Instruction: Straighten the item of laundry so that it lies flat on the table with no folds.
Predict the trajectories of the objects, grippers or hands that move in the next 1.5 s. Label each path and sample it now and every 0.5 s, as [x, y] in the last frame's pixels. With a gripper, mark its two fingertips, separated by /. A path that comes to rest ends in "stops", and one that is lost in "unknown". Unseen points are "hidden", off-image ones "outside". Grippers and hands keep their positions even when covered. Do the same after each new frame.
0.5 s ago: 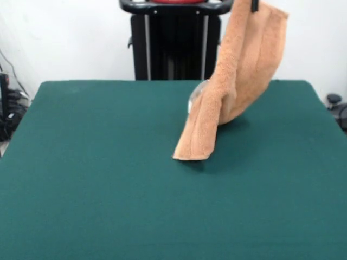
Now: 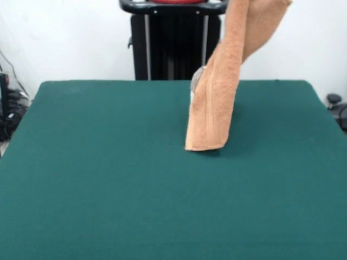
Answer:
orange towel: [226, 62] [247, 55] [250, 58] [252, 68]
gripper: outside outside outside [260, 13]/[260, 13]

